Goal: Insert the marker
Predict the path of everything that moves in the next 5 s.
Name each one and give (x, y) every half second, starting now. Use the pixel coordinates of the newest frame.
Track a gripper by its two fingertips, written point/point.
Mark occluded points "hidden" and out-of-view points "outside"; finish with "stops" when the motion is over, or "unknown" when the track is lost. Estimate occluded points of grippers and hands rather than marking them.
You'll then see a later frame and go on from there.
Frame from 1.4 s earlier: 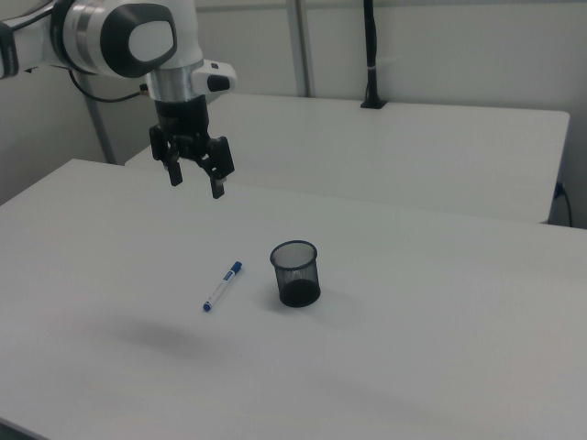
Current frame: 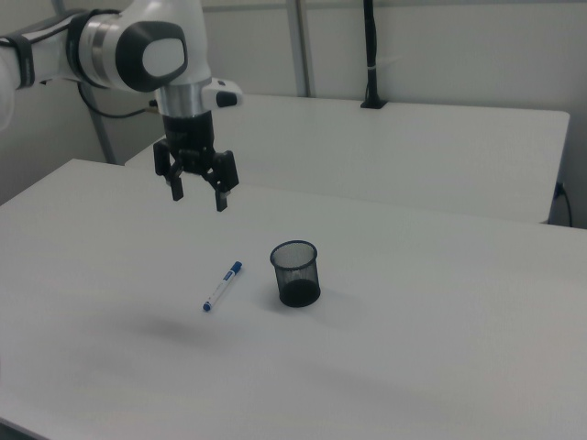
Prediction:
blue and white marker: (223, 286) (223, 286) (223, 286) (223, 286) (220, 285) (221, 278) (252, 230) (284, 181) (295, 196) (301, 228) (302, 248)
gripper: (222, 209)/(182, 200) (206, 232)/(171, 226) (232, 251)/(201, 245) (235, 272)/(213, 268) (234, 273)/(221, 271) (231, 273)/(225, 272) (244, 202)/(238, 201) (292, 149)/(286, 147) (318, 180)/(312, 178) (313, 208)/(307, 207) (320, 215)/(291, 207)

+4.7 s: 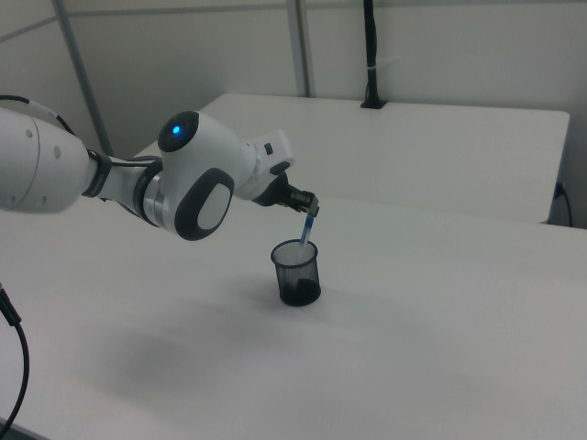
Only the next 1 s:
blue and white marker: (304, 240) (300, 252) (297, 264)
gripper: (315, 211)/(303, 208) (313, 218)/(278, 207) (239, 202)/(206, 189)

